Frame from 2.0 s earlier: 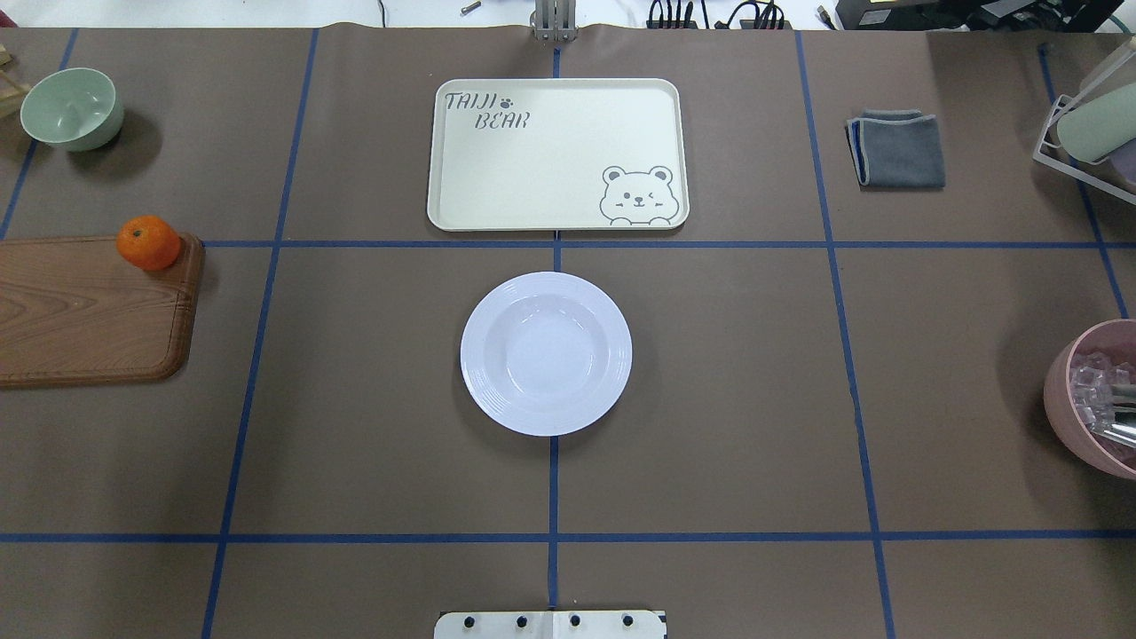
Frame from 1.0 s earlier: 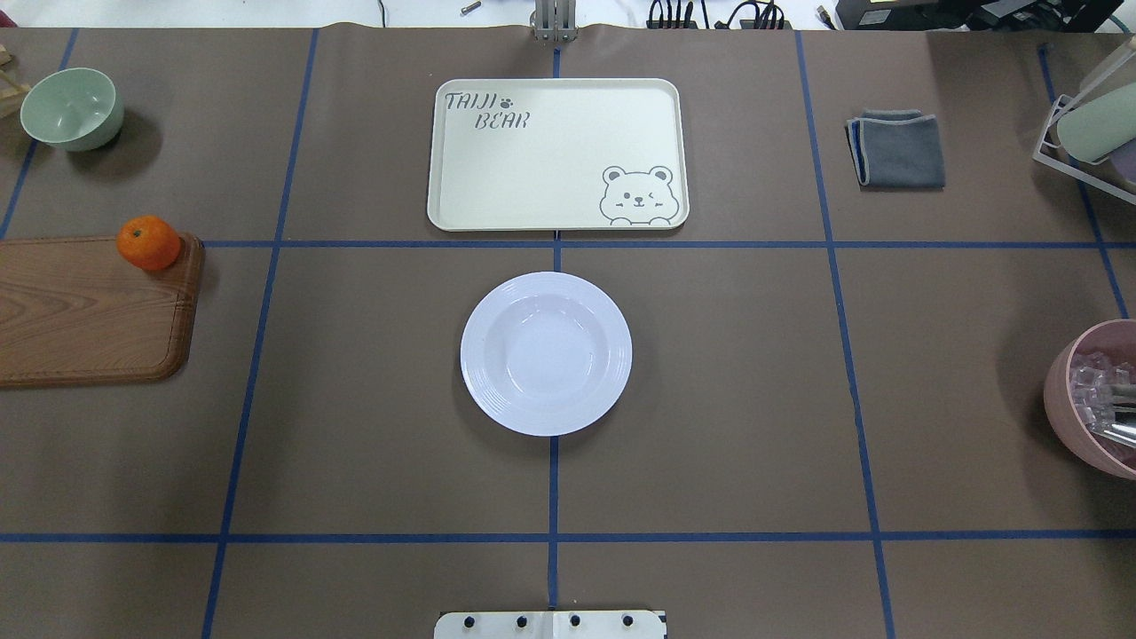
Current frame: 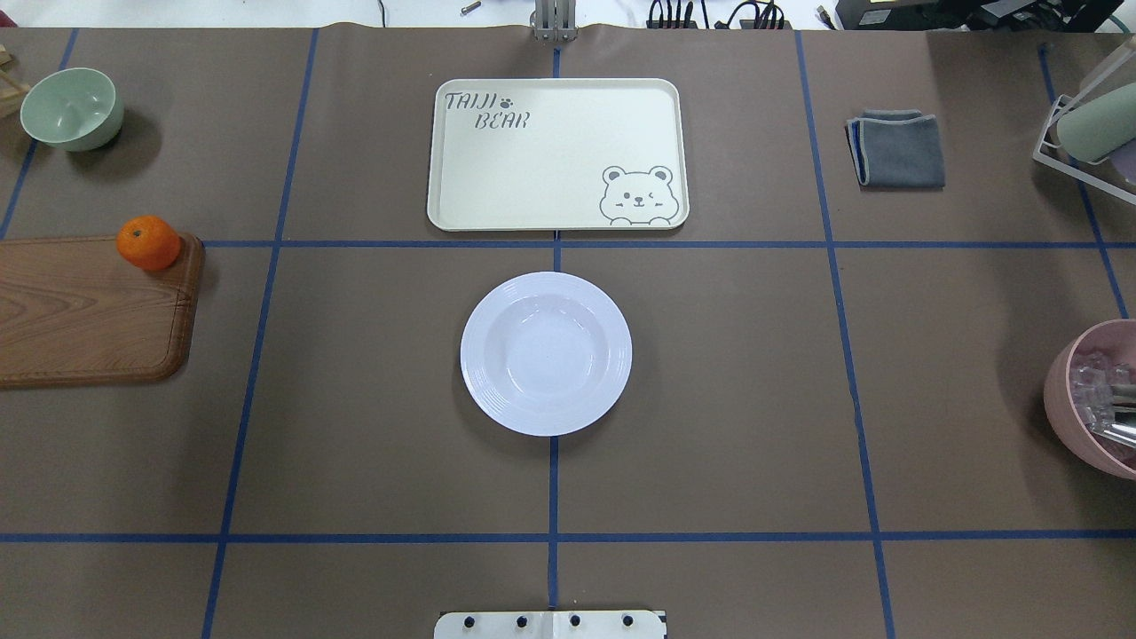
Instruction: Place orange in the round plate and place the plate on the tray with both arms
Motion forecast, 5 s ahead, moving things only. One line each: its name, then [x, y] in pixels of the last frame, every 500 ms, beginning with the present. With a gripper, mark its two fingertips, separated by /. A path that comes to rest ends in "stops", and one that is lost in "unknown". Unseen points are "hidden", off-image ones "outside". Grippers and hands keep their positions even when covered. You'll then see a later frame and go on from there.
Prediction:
orange: [149, 243] [149, 243] [149, 243] [149, 243] [149, 243] [149, 243] [151, 240] [209, 216] [361, 229] [427, 252] [524, 331]
robot's left gripper: outside outside outside/[63, 152] [84, 185]/[147, 200] [98, 205]/[159, 220] [112, 225]/[172, 241] [130, 237]/[177, 251] [177, 194]/[225, 204] [332, 222]/[385, 221] [475, 298]/[528, 292] [517, 343]/[568, 337]
robot's right gripper: outside outside [1127, 158]/outside [956, 195]/[1019, 199] [913, 226]/[975, 231] [909, 232]/[972, 235] [909, 232]/[972, 235] [906, 231]/[969, 235] [883, 225]/[942, 248] [834, 234]/[888, 269] [796, 248]/[849, 283]

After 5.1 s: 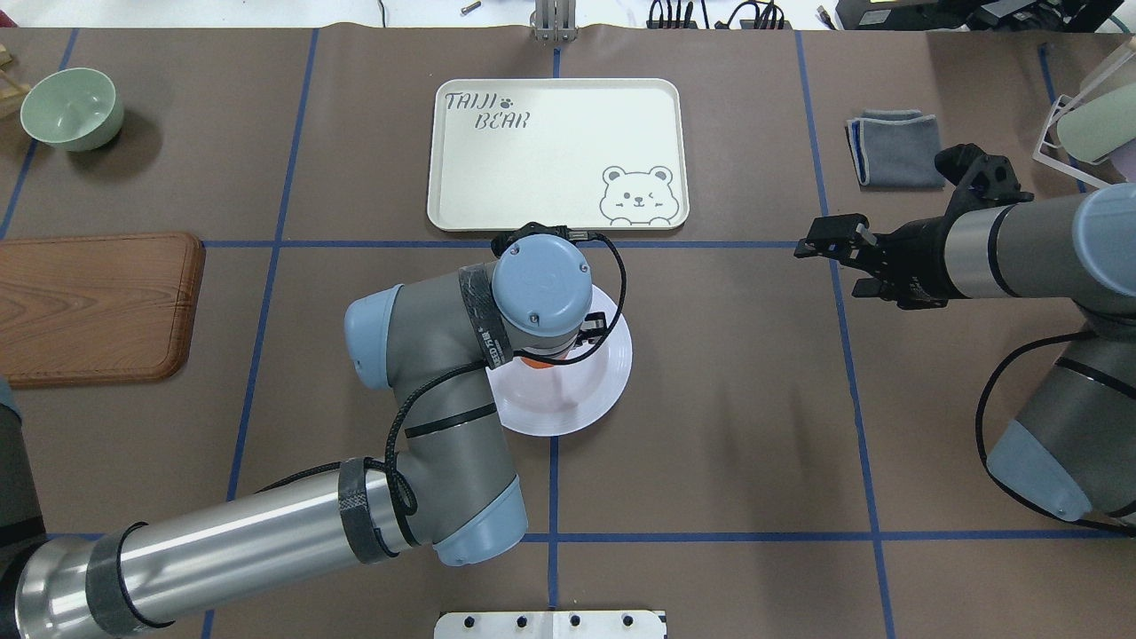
orange: [538, 343] [544, 351] [545, 353] [545, 353] [545, 353] [545, 353] [545, 353] [543, 351] [540, 344] [538, 322] [532, 297]
white round plate: [545, 353] [545, 353] [545, 353] [545, 353] [545, 353] [545, 353] [545, 353] [543, 351] [540, 344] [540, 331] [541, 313]
robot's left gripper: [517, 345]/[568, 340] [519, 352]/[571, 348] [495, 310]/[564, 309] [304, 206]/[379, 215] [16, 121]/[96, 143] outside outside outside outside outside outside
robot's right gripper: [793, 249]/[846, 284] [775, 258]/[828, 291] [753, 265]/[803, 304] [694, 303]/[737, 350] [626, 348]/[665, 397] [603, 367]/[641, 417] [586, 367]/[621, 410] [581, 368]/[607, 400] [586, 372]/[596, 385] [585, 352]/[590, 361] [585, 333]/[587, 336]

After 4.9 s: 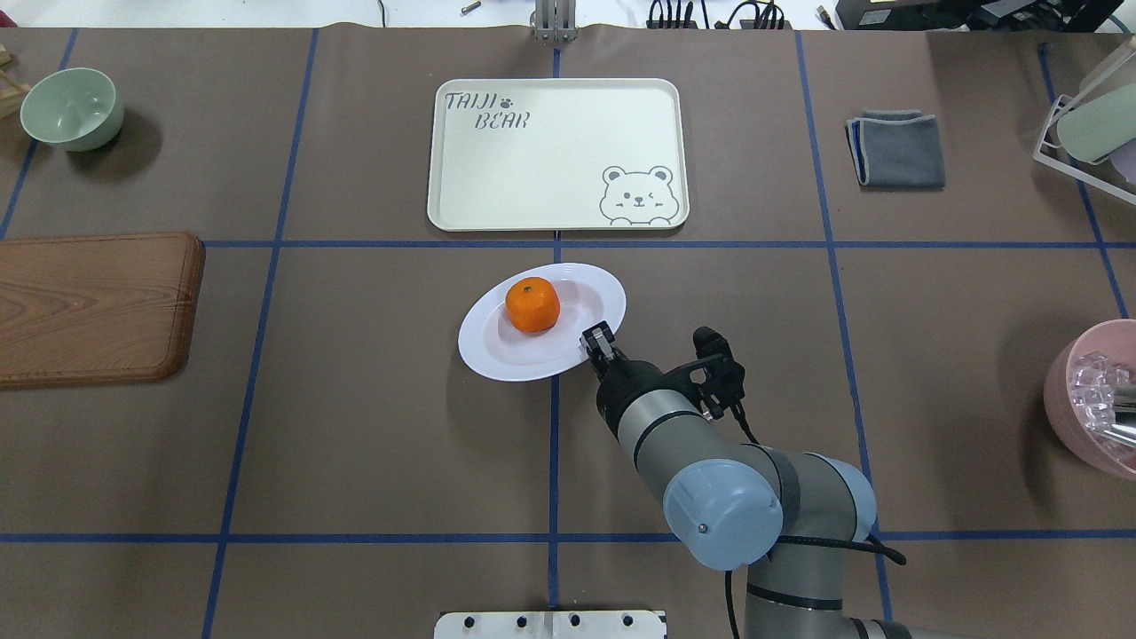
orange: [533, 305] [531, 244] [536, 176] [550, 106] [554, 105] [554, 118] stops
white round plate: [541, 321] [539, 264] [541, 196] [549, 120] [551, 119] [548, 136] stops
robot's right gripper: [586, 336]/[587, 339] [578, 303]/[579, 306] [586, 220]/[587, 223] [576, 138]/[576, 141] [573, 148]/[574, 152] [551, 160]/[567, 195] [589, 202]/[644, 233] [732, 178]/[803, 180] [980, 150]/[1054, 131] outside outside

